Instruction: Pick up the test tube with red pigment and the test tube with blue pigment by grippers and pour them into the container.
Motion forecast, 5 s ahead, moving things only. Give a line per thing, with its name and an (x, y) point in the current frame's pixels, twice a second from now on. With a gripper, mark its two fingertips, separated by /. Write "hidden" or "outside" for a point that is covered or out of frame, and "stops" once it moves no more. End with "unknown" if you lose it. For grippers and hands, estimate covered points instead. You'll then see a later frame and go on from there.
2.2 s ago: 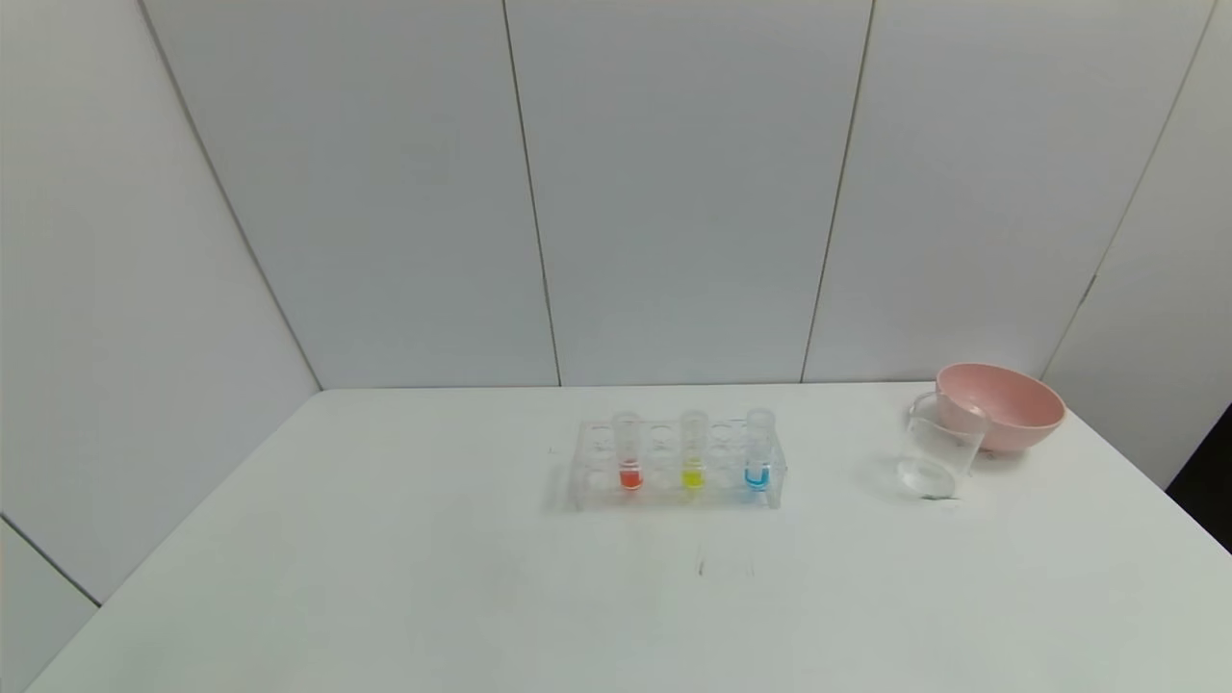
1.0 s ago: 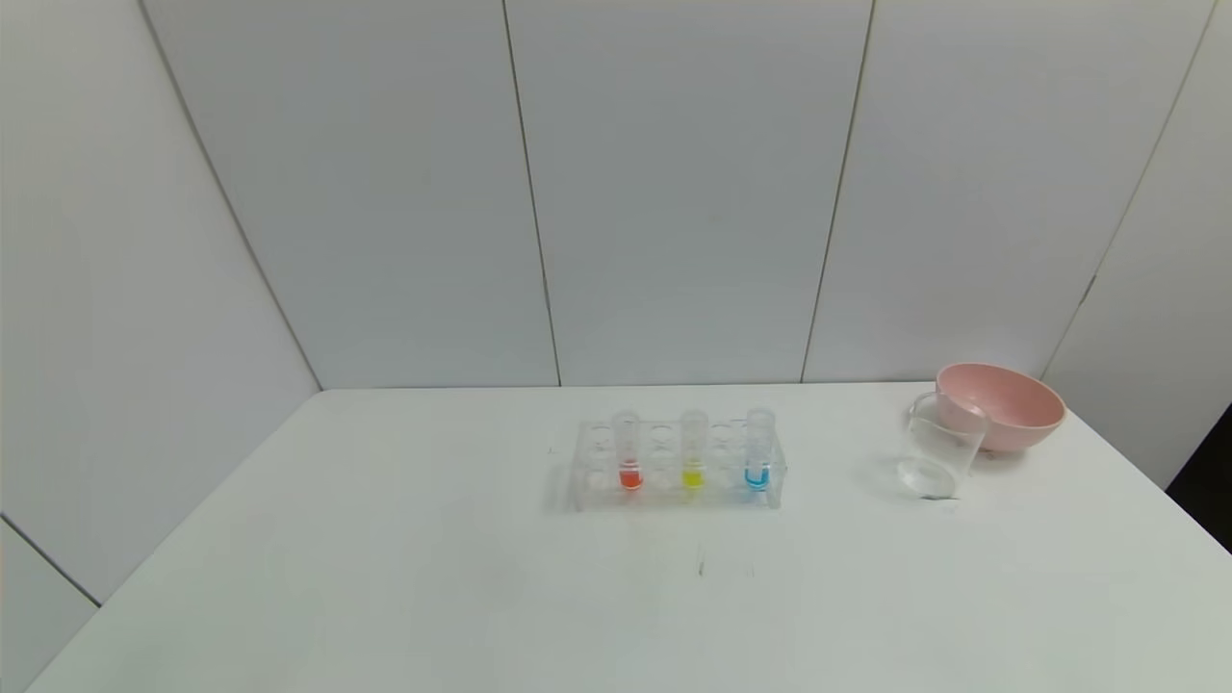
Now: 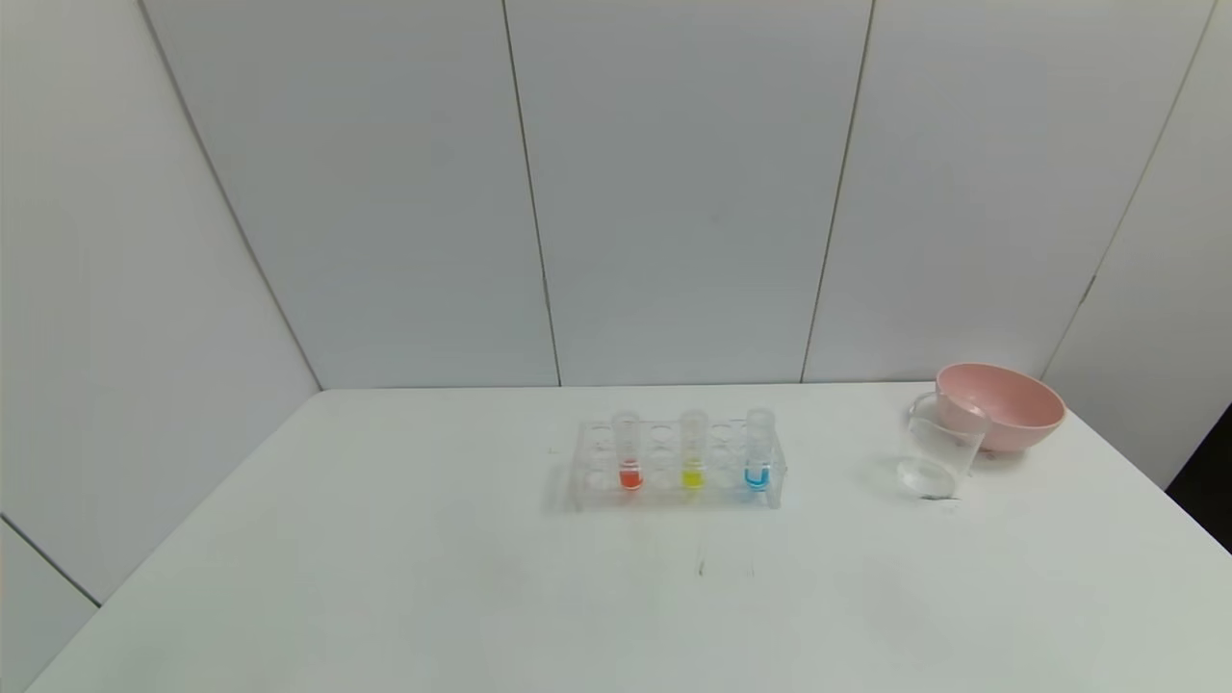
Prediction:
robot's right gripper: outside (1220, 503)/outside (997, 445)/(1101, 447) (822, 488)/(919, 481) (709, 501)/(803, 485) (622, 475)/(719, 458) (580, 460)/(674, 444) (577, 443)/(664, 429) (583, 430)/(666, 419) (584, 429)/(666, 418) (597, 425)/(662, 416)

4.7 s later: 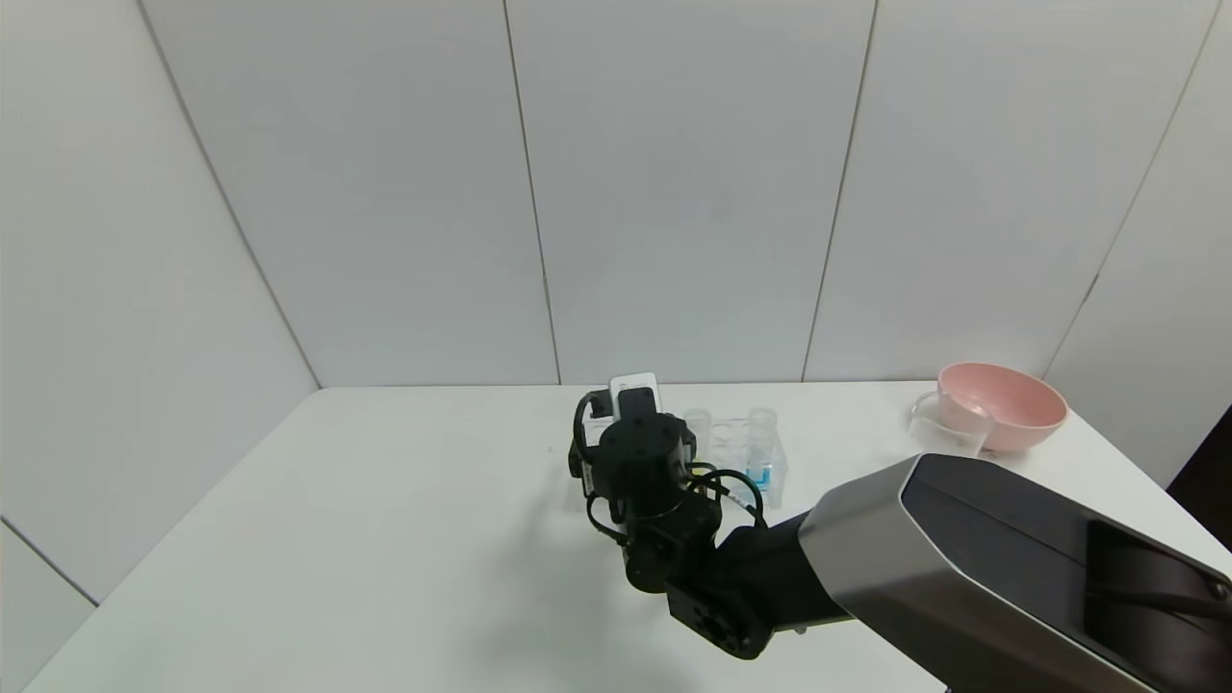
test tube with red pigment: hidden hidden hidden hidden hidden hidden hidden (668, 433) (786, 443) (919, 433) (1023, 407)
robot's right gripper: (588, 425)/(669, 415) (610, 424)/(653, 418) (621, 426)/(643, 423) (621, 427)/(643, 424) (618, 396)/(642, 393) (619, 372)/(645, 368) (619, 372)/(645, 368) (633, 392)/(660, 386) (737, 419)/(765, 408) (980, 393)/(1004, 387) (1132, 376)/(1156, 371)

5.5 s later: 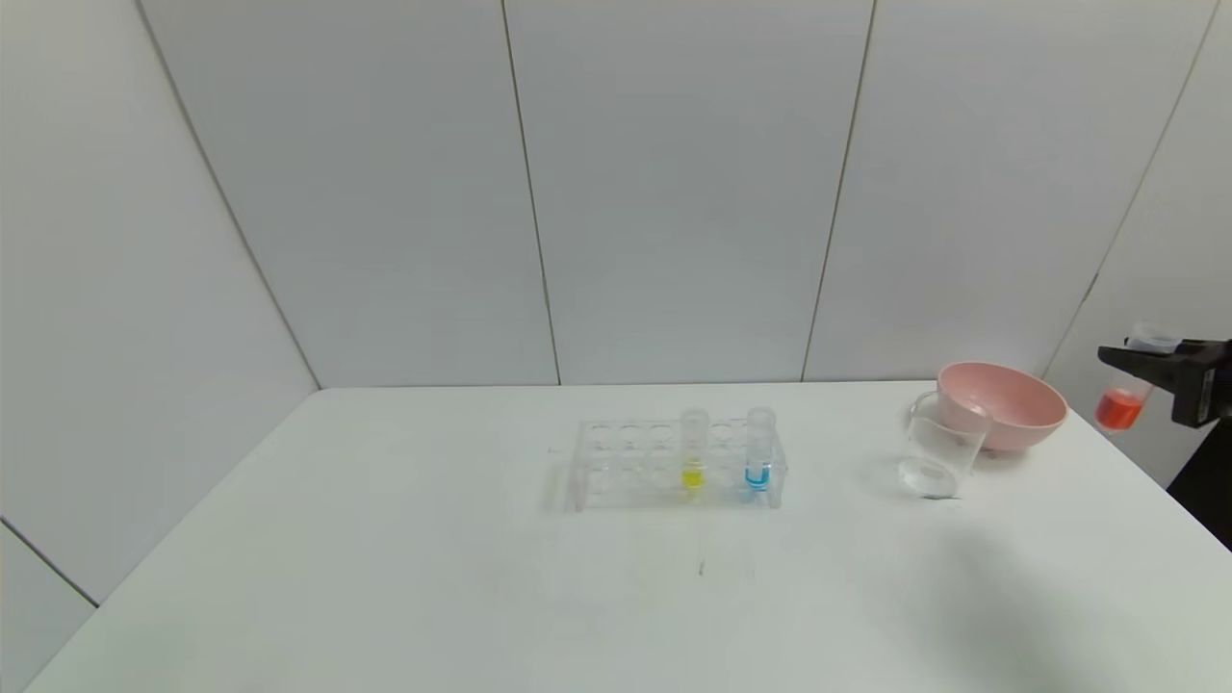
test tube with red pigment: (1134, 379) (1070, 345) (1036, 348) (1043, 359) (1059, 391) (1084, 387) (1072, 382) (1068, 381) (1055, 379) (1041, 376) (1045, 375)
robot's right gripper: (1108, 354)/(1129, 346) (1038, 325)/(1056, 315) (1010, 332)/(1025, 317) (1014, 353)/(1024, 333) (1027, 393)/(1031, 371) (1055, 398)/(1054, 374) (1042, 390)/(1039, 366) (1041, 394)/(1037, 371) (1032, 393)/(1028, 370) (1014, 390)/(1009, 368) (1018, 392)/(1012, 370)

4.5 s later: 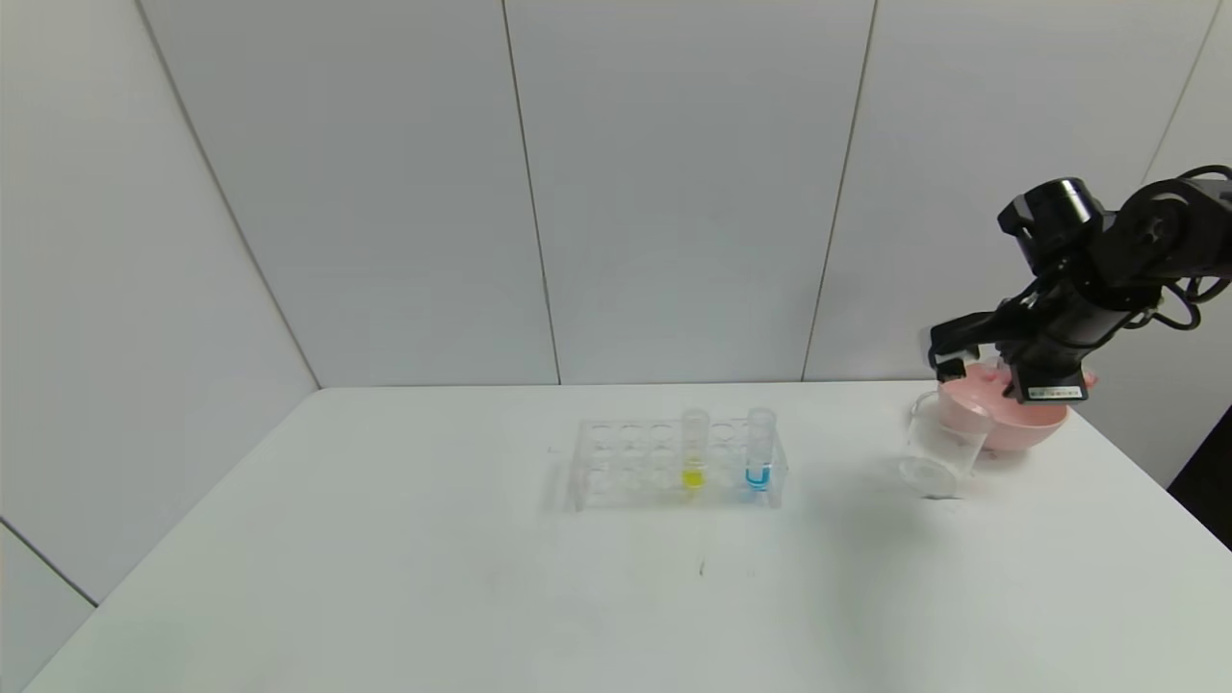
test tube with red pigment: (1040, 375) (1045, 374) (1054, 368) (1054, 365) (1046, 363) (1018, 369) (991, 375) (1016, 362) (1048, 347) (1080, 332) (1107, 321)
robot's right gripper: (1014, 390)/(1009, 368) (1020, 392)/(1013, 370) (1028, 386)/(1018, 364) (1031, 381)/(1020, 359) (1023, 379)/(1012, 357) (1009, 380)/(999, 358) (965, 385)/(967, 364) (960, 313)/(976, 302) (988, 242)/(1010, 239) (1068, 302)/(1095, 303) (1109, 286)/(1137, 288)

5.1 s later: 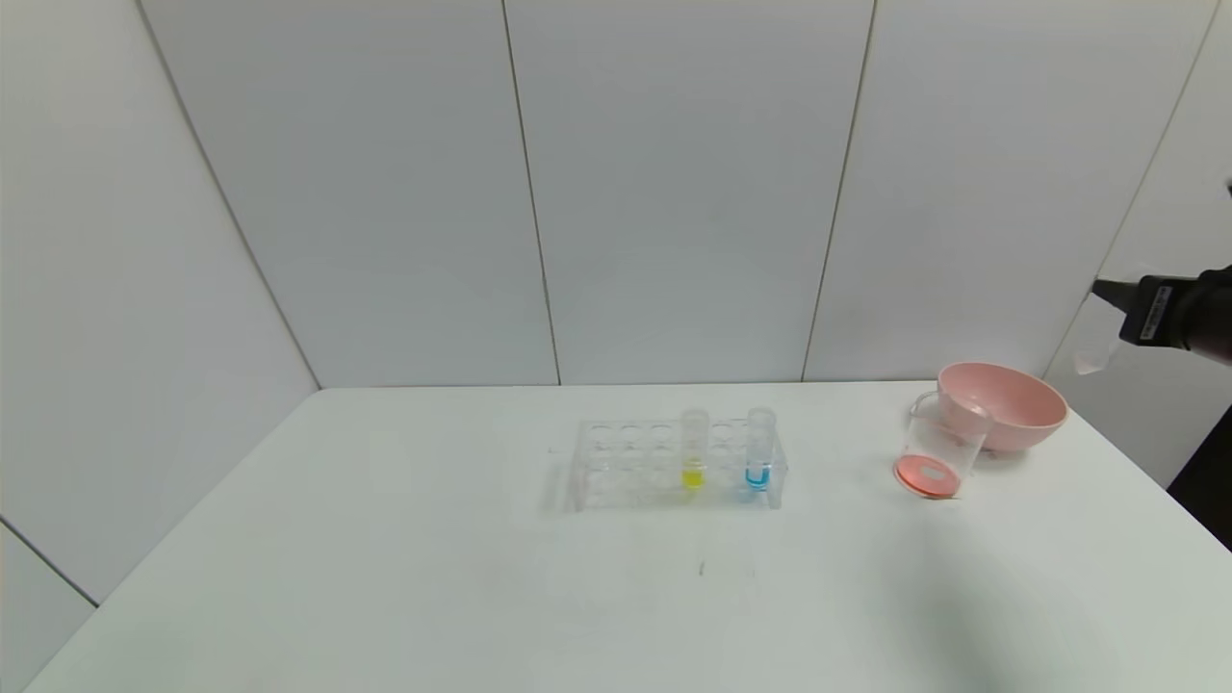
test tube with red pigment: (1111, 320) (1063, 329) (1040, 352) (1014, 372) (988, 391) (976, 400) stops
robot's right gripper: (1104, 288)/(1133, 290) (1060, 300)/(1086, 302) (1031, 326)/(1055, 328) (1019, 336)/(1042, 337) (1001, 343)/(1056, 348) (1012, 350)/(1085, 356) (1022, 390)/(1109, 398) (925, 444)/(1024, 448) (803, 464)/(901, 465) (741, 455)/(830, 453) (728, 433)/(810, 434)

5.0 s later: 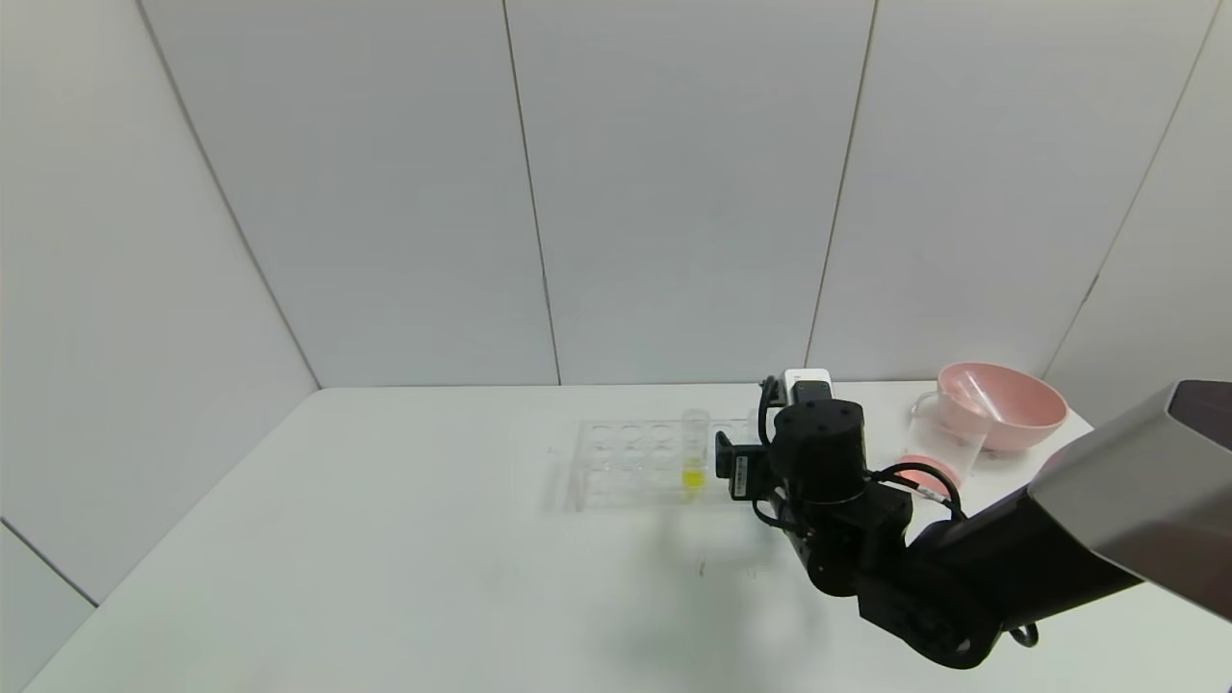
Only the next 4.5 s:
robot's right gripper: (728, 433)/(810, 434) (722, 435)/(803, 434) (719, 438)/(800, 436) (741, 434)/(775, 433) (748, 437)/(769, 436) (754, 415)/(776, 414) (767, 373)/(791, 371) (773, 370)/(797, 368) (859, 398)/(883, 393) (1096, 441)/(1116, 432)

